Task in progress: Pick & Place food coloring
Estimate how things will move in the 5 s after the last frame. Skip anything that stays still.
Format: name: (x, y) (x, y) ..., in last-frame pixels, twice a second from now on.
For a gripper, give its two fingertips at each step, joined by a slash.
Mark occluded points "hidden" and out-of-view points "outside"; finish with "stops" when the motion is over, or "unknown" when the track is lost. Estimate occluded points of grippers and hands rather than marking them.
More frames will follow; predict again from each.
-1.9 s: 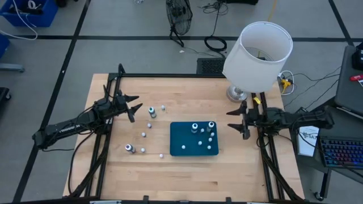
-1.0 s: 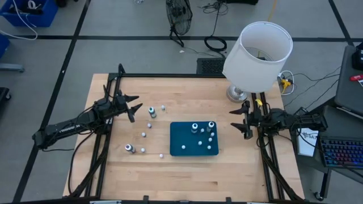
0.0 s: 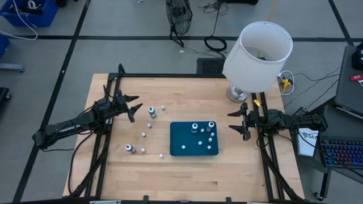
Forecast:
robot's left gripper: (140, 96)/(143, 103) (139, 96)/(143, 103) (140, 96)/(143, 102) (146, 84)/(150, 90) (161, 97)/(164, 104) (147, 100)/(150, 106) (146, 104)/(149, 111) (149, 106)/(152, 112) (152, 105)/(154, 112) (162, 98)/(164, 105) (163, 103)/(165, 110)

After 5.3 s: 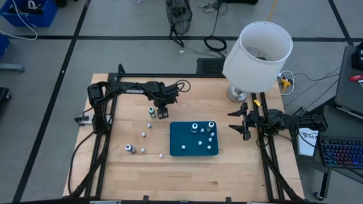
robot's left gripper: (161, 104)/(163, 111) (161, 104)/(163, 111) (162, 104)/(164, 109) (163, 106)/(164, 109) (162, 105)/(163, 112) (162, 106)/(164, 112) (162, 107)/(163, 110) (162, 105)/(162, 108) (176, 113)/(175, 116) (184, 134)/(183, 136) (188, 136)/(187, 139)

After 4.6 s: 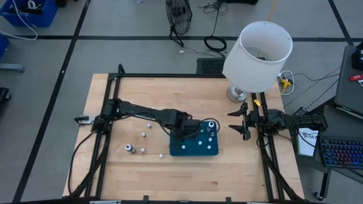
robot's left gripper: (185, 133)/(184, 136) (189, 137)/(188, 140) (187, 140)/(186, 143) (187, 140)/(185, 146) (185, 136)/(183, 142) (161, 126)/(161, 131) (149, 121)/(151, 126) (148, 120)/(151, 127) stops

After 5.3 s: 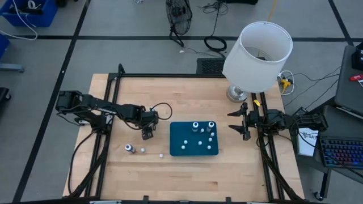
robot's left gripper: (149, 122)/(151, 129) (149, 122)/(151, 129) (150, 124)/(151, 127) (160, 131)/(160, 133) (175, 136)/(175, 138) (179, 138)/(179, 140) (180, 136)/(179, 142) (180, 131)/(179, 138) (158, 118)/(160, 125) (143, 129)/(144, 135) (143, 130)/(145, 138)

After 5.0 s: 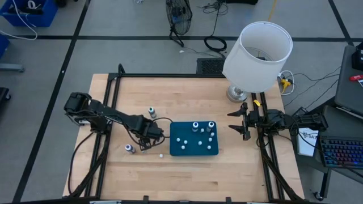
robot's left gripper: (143, 130)/(145, 138) (143, 131)/(145, 137) (142, 132)/(144, 138) (142, 130)/(144, 136) (143, 131)/(145, 137) (143, 131)/(145, 136) (144, 131)/(146, 137) (144, 133)/(145, 136) (145, 132)/(146, 135) (164, 127)/(164, 130) (182, 133)/(182, 135)

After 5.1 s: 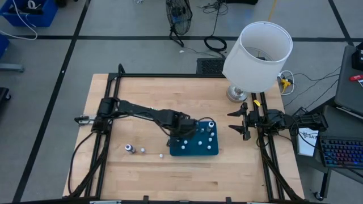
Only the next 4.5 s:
robot's left gripper: (183, 132)/(182, 135) (186, 132)/(185, 134) (186, 132)/(184, 138) (185, 123)/(183, 131) (163, 106)/(164, 114) (151, 106)/(153, 114) (151, 108)/(152, 115) (152, 108)/(154, 115) (155, 109)/(156, 114) (172, 117)/(171, 123)

